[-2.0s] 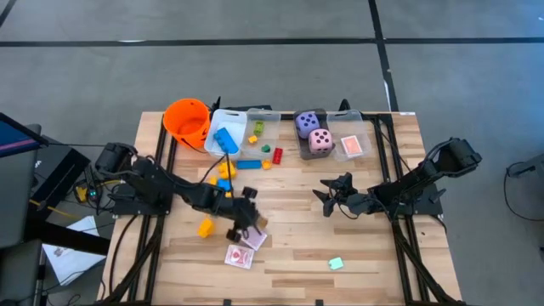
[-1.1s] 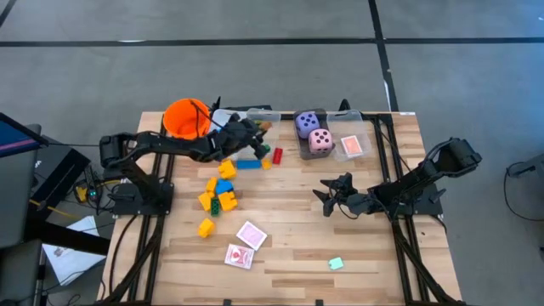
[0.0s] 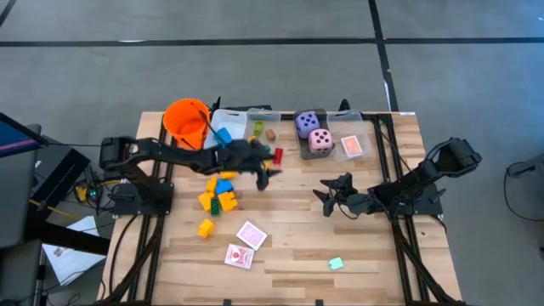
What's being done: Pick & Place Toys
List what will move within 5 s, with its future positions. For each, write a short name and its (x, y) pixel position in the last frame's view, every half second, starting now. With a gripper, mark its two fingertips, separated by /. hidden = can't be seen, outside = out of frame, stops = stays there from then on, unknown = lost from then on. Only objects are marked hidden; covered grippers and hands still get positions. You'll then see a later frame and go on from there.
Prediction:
yellow toy block: (206, 228) (206, 228) (206, 228) (206, 228) (206, 228) (206, 228) (206, 228) (217, 224) (241, 209) (253, 188) (258, 172)
robot's left gripper: (279, 160)/(282, 171) (278, 201)/(279, 215) (255, 215)/(259, 227) (223, 207)/(230, 215) (208, 219)/(216, 226) (202, 223)/(210, 231) (204, 224)/(212, 232) (216, 218)/(221, 223) (242, 203)/(246, 209) (251, 183)/(255, 189) (257, 169)/(260, 175)
robot's right gripper: (313, 190)/(320, 181) (306, 187)/(312, 177) (300, 183)/(305, 171) (298, 176)/(304, 164) stops

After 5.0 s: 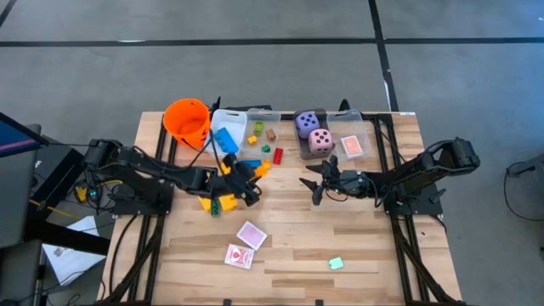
yellow toy block: (258, 172) (261, 161) (258, 144) (259, 144) (259, 144) (259, 144) (259, 144) (257, 142) (245, 132) hidden hidden
robot's left gripper: (257, 169)/(260, 175) (259, 157)/(262, 163) (256, 142)/(260, 147) (258, 143)/(262, 149) (258, 143)/(262, 149) (258, 143)/(262, 149) (258, 143)/(262, 149) (256, 141)/(261, 147) (250, 133)/(254, 139) (230, 124)/(237, 130) (250, 144)/(256, 154)
robot's right gripper: (299, 178)/(305, 167) (300, 182)/(307, 172) (304, 192)/(310, 183) stops

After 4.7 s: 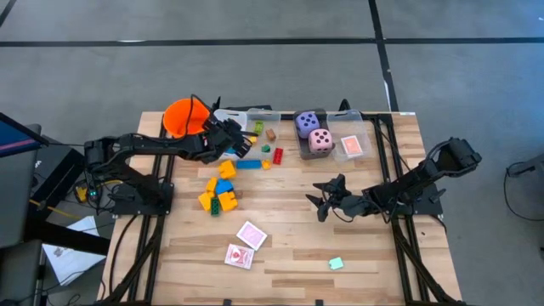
large yellow toy block: (228, 201) (228, 201) (228, 201) (228, 201) (228, 201) (228, 201) (228, 201) (229, 201) (229, 201) (232, 203) (234, 212)
blue toy block: (224, 186) (224, 186) (224, 186) hidden hidden hidden hidden hidden hidden hidden (239, 193)
yellow stepped toy block: (206, 201) (206, 201) (206, 201) (206, 201) (206, 201) (206, 201) (206, 201) (206, 201) (206, 201) (202, 201) (190, 204)
robot's left gripper: (230, 125)/(240, 132) (264, 164)/(266, 175) (258, 200)/(257, 212) (233, 207)/(232, 220) (225, 197)/(228, 212) (224, 195)/(228, 212) (216, 192)/(223, 210) (229, 193)/(234, 211) (225, 193)/(231, 211) (225, 199)/(230, 217) (225, 203)/(228, 221)
robot's right gripper: (306, 195)/(312, 185) (306, 195)/(313, 185) (306, 195)/(313, 185) (307, 180)/(315, 172) (309, 164)/(319, 157) stops

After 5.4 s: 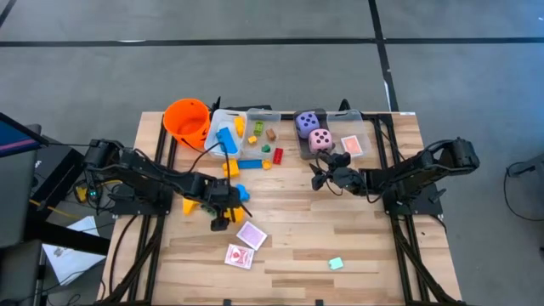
large yellow toy block: (234, 212) (235, 213) (235, 214) (236, 214) (237, 213) (238, 212) (244, 214) (276, 223) (302, 231) stops
robot's left gripper: (231, 202)/(230, 221) (231, 204)/(228, 224) (236, 202)/(234, 222) (234, 203)/(233, 223) (230, 204)/(232, 224) (229, 205)/(234, 223) (232, 209)/(235, 221) (261, 201)/(262, 208) (265, 198)/(266, 201) (269, 205)/(268, 217) (288, 218)/(286, 235)
robot's right gripper: (309, 164)/(319, 157) (309, 164)/(319, 157) (309, 164)/(319, 157) (310, 164)/(319, 157) (310, 164)/(319, 157) (310, 164)/(319, 157) (310, 164)/(319, 157) (310, 164)/(319, 157) (302, 205)/(301, 193) (309, 233)/(303, 220) (304, 216)/(306, 202)

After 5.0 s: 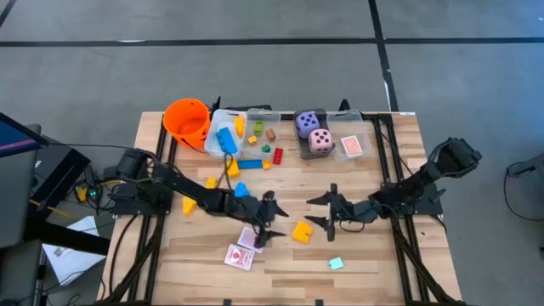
robot's left gripper: (288, 218)/(286, 235) (299, 217)/(301, 236) (296, 216)/(298, 234) (302, 236)/(303, 249) (303, 242)/(303, 242) (306, 245)/(306, 245) (294, 239)/(294, 239) (291, 222)/(291, 222) (287, 222)/(287, 222) (287, 223)/(287, 223) (288, 216)/(288, 216)
robot's right gripper: (304, 216)/(306, 202) (310, 210)/(315, 198) (319, 249)/(314, 234) (314, 238)/(313, 224) (312, 232)/(312, 218) (311, 228)/(312, 215) (311, 229)/(312, 215) (313, 231)/(314, 218) (319, 239)/(319, 225) (318, 236)/(318, 222) (317, 235)/(319, 216)

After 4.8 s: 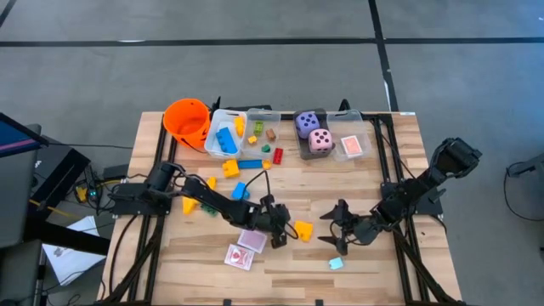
large yellow toy block: (302, 230) (302, 230) (302, 230) (303, 230) (304, 230) (296, 210) (273, 154) (242, 136) (220, 145) (214, 146) (214, 146)
robot's left gripper: (287, 220)/(287, 220) (288, 214)/(288, 214) (289, 219)/(290, 219) (291, 225)/(291, 225) (293, 228)/(293, 228) (262, 179)/(262, 179) (224, 144)/(224, 144) (229, 163)/(229, 163) (231, 178)/(231, 178) (231, 188)/(231, 188) (232, 188)/(232, 188)
robot's right gripper: (318, 238)/(320, 219) (317, 233)/(320, 215) (317, 234)/(320, 216) (302, 241)/(306, 223) (300, 240)/(303, 224) (290, 222)/(295, 209) (268, 157)/(275, 145) (231, 141)/(235, 130) (222, 137)/(229, 122) (241, 164)/(245, 143) (275, 177)/(280, 154)

